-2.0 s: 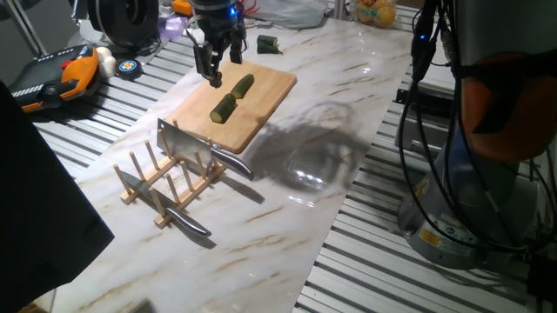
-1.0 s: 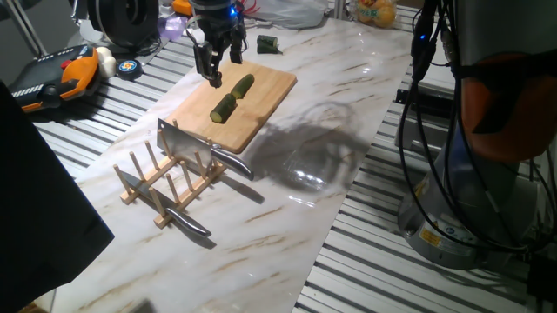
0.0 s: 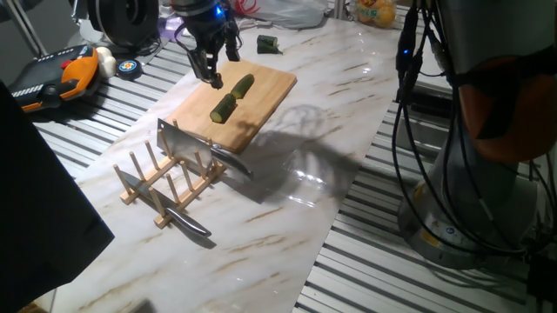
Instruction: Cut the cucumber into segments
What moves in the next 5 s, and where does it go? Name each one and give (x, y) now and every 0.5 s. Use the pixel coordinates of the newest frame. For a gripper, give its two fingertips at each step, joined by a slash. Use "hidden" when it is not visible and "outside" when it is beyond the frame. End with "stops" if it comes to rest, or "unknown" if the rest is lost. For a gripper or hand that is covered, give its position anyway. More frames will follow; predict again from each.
gripper: (216, 86)/(234, 60) (216, 85)/(234, 61) (215, 84)/(235, 62) (215, 84)/(235, 62) (211, 87)/(232, 65) (204, 95)/(226, 73) (194, 104)/(218, 82) (189, 119)/(214, 98) (186, 129)/(211, 108) (182, 132)/(207, 113) (178, 136)/(204, 117)

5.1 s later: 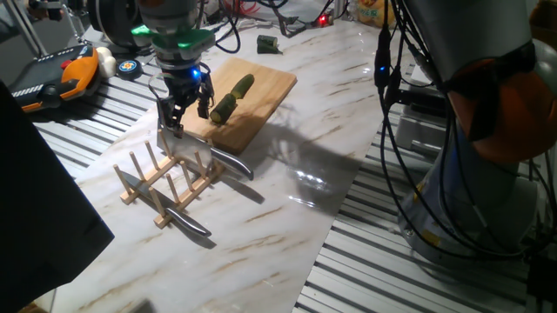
gripper: (178, 137)/(204, 118) (178, 141)/(204, 122) (179, 149)/(205, 131) (179, 155)/(206, 137) (179, 155)/(206, 140) (179, 153)/(206, 138) (181, 152)/(207, 138) (183, 151)/(204, 141) (185, 149)/(201, 141) (185, 151)/(199, 143) (188, 150)/(196, 146)

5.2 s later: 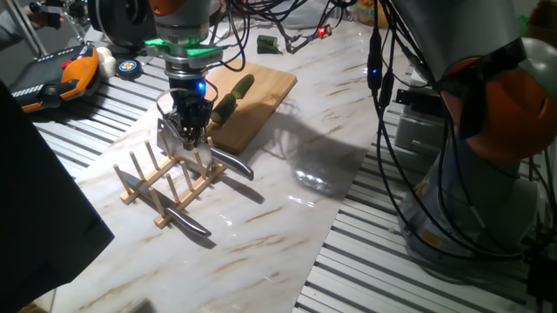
steel cleaver: (198, 150) (198, 149) (196, 147) (193, 145) (191, 136) (191, 121) (191, 103) (199, 93) (211, 92) (217, 90) (220, 85)
gripper: (189, 150)/(195, 147) (191, 148)/(192, 148) (191, 147)/(191, 147) (185, 143)/(186, 142) (183, 134)/(183, 134) (184, 117)/(184, 117) (185, 101)/(185, 101) (193, 88)/(194, 88) (206, 89)/(206, 88) (214, 86)/(214, 85) (216, 81)/(216, 81)

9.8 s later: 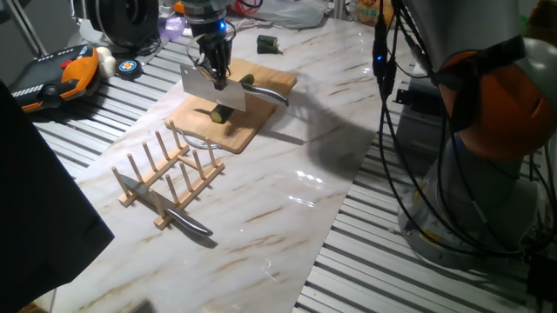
steel cleaver: (224, 90) (221, 91) (219, 92) (218, 93) (218, 94) (217, 94) (216, 96) (216, 98) (216, 101) stops
gripper: (221, 88)/(222, 87) (218, 89)/(218, 89) (216, 90)/(217, 90) (215, 92)/(215, 92) (215, 93)/(215, 93) (214, 93)/(214, 93) (213, 95)/(213, 95) (213, 96)/(214, 96) (214, 100)/(215, 100) stops

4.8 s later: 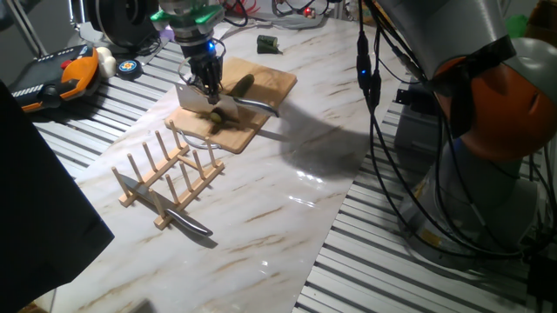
steel cleaver: (218, 103) (218, 103) (219, 103) (219, 104) (219, 103) (219, 103) (219, 95) (221, 91) stops
gripper: (215, 103)/(216, 102) (217, 103)/(217, 102) (217, 104)/(217, 103) (217, 105)/(217, 105) (218, 106)/(218, 106) (217, 104)/(217, 104) (216, 97)/(216, 97) (218, 92)/(218, 92) stops

